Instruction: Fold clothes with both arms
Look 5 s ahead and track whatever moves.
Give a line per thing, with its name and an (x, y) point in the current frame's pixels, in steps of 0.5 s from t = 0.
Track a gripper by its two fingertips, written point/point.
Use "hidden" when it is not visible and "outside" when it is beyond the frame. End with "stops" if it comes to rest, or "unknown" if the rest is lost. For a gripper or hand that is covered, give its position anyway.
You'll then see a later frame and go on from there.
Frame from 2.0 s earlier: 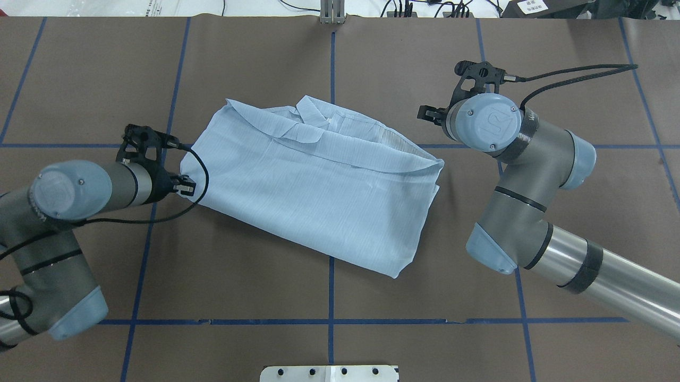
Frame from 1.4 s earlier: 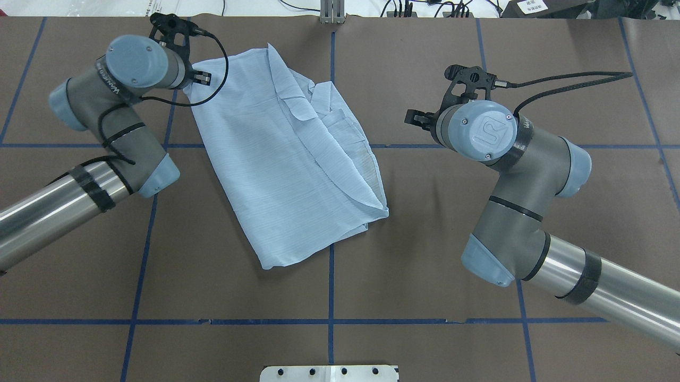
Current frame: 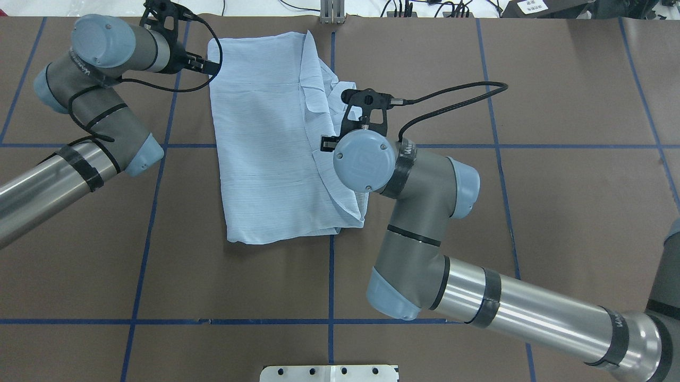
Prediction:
robot's left gripper: (182, 56)/(216, 68) (178, 59)/(212, 72) (177, 61)/(210, 73) (175, 62)/(209, 74) (176, 63)/(210, 74) (177, 63)/(210, 75) (178, 64)/(211, 76) (182, 70)/(215, 81) (184, 71)/(217, 82) (185, 90)/(218, 98) (203, 168)/(239, 170)
robot's right gripper: (340, 141)/(380, 146) (326, 186)/(362, 172) (334, 207)/(360, 189) (341, 209)/(356, 198) (345, 208)/(354, 201) (349, 205)/(350, 204) (356, 193)/(356, 193) (394, 193)/(394, 193) (386, 196)/(400, 194) (357, 167)/(396, 171) (360, 140)/(401, 149)

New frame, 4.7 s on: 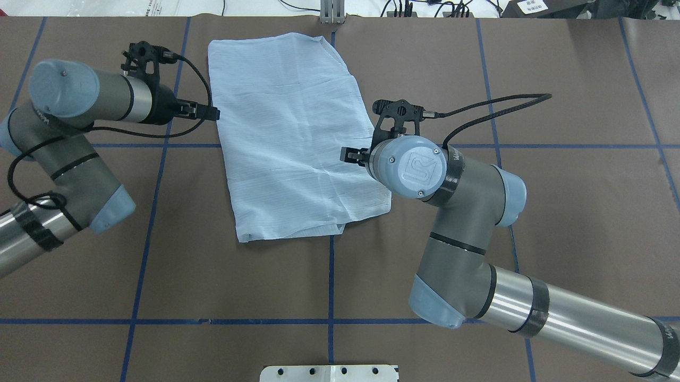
robot's left gripper: (187, 111)/(220, 117) (211, 188)/(248, 188) (228, 221)/(266, 219) (234, 229)/(267, 229) (246, 229)/(250, 229) (237, 229)/(238, 229) stops
robot's right gripper: (356, 156)/(396, 163) (362, 138)/(402, 147) (364, 138)/(404, 147) (365, 139)/(405, 148) (365, 139)/(405, 148) (353, 150)/(392, 164) (323, 191)/(351, 214) (309, 214)/(335, 237) (312, 218)/(329, 235) (313, 220)/(325, 232) (315, 220)/(325, 231)

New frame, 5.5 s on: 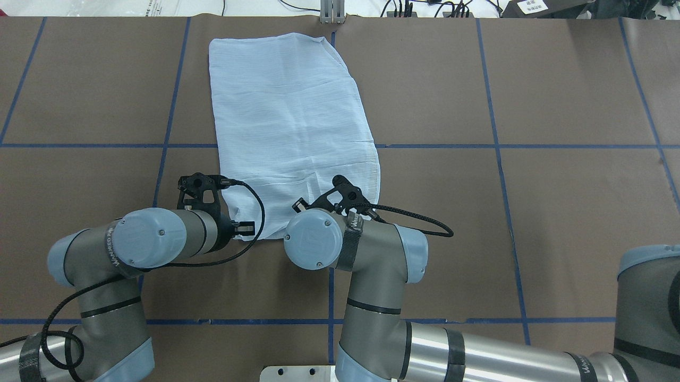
light blue shirt: (290, 141) (296, 146) (304, 174) (306, 203) (304, 201) (300, 188) (297, 180) (293, 174) (289, 170) stops
robot's left gripper: (241, 227)/(242, 227) (260, 224)/(261, 224) (280, 254)/(281, 254) (282, 296)/(283, 296) (263, 265)/(264, 265) (242, 202)/(243, 202) (226, 156)/(227, 156) (214, 136)/(215, 136) (201, 128)/(216, 129) (191, 127)/(229, 131) (198, 131)/(234, 135)
robot's right gripper: (321, 222)/(321, 222) (342, 209)/(342, 209) (364, 239)/(364, 239) (364, 260)/(365, 260) (339, 228)/(339, 229) (318, 164)/(318, 164) (293, 113)/(294, 113) (289, 103)/(289, 103) (274, 98)/(282, 103) (254, 80)/(290, 97) (292, 73)/(331, 86)

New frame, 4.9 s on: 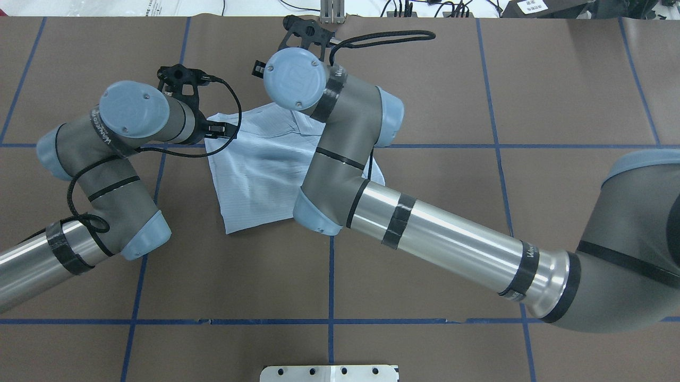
light blue shirt: (289, 168) (282, 162) (257, 144) (253, 142) (249, 141) (248, 140) (249, 140) (264, 147) (310, 172) (322, 183) (324, 186)
robot's left gripper: (196, 131)/(232, 135) (208, 126)/(227, 128) (183, 92)/(184, 92) (163, 77)/(185, 83) (145, 73)/(181, 83) stops
robot's right gripper: (288, 73)/(327, 87) (299, 72)/(337, 84) (299, 73)/(338, 85) (304, 90)/(340, 106) (328, 140)/(355, 159) (323, 149)/(346, 168) (321, 152)/(330, 160) (341, 160)/(343, 161) (383, 203)/(385, 205) (389, 217)/(398, 223) (359, 162)/(396, 177)

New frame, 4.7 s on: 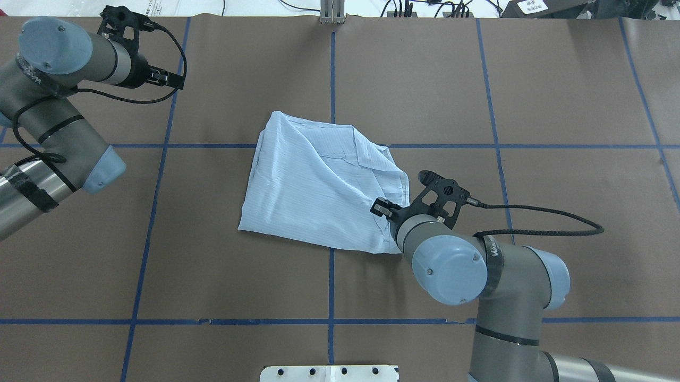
robot's left gripper: (144, 74)/(180, 84) (139, 77)/(176, 87) (137, 80)/(174, 89) (134, 82)/(172, 92) (135, 83)/(172, 92) (136, 82)/(173, 91) (136, 82)/(173, 91) (103, 92)/(141, 107) outside/(25, 98) outside outside
robot's right gripper: (386, 204)/(403, 213) (348, 146)/(386, 160) (340, 134)/(378, 138) (350, 140)/(387, 139) (361, 139)/(396, 134) (396, 113)/(431, 103) (405, 91)/(442, 83) (466, 78)/(506, 73) (580, 78)/(624, 65) outside outside

